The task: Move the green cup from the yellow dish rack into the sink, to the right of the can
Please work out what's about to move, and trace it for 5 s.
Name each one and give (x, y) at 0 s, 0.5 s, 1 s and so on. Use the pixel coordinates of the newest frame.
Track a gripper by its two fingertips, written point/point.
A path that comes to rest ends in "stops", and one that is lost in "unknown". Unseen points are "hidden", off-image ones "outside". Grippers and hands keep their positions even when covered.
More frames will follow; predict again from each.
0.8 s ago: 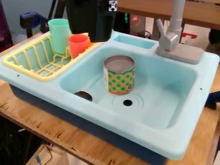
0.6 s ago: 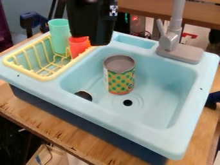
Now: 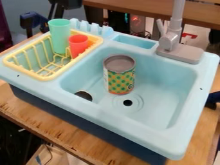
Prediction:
green cup: (60, 36) (60, 36) (60, 36) (60, 36) (61, 36) (61, 36) (56, 25) (52, 3) (108, 27) (157, 74) (160, 98)
black robot gripper: (57, 4)/(74, 9) (54, 2)/(70, 8) (58, 10)/(73, 17) (61, 22)/(76, 29) (62, 28)/(72, 33) (63, 30)/(68, 32) (63, 29)/(67, 31) outside (108, 18)/(112, 21) (160, 70)/(164, 74) (165, 96)/(169, 100)

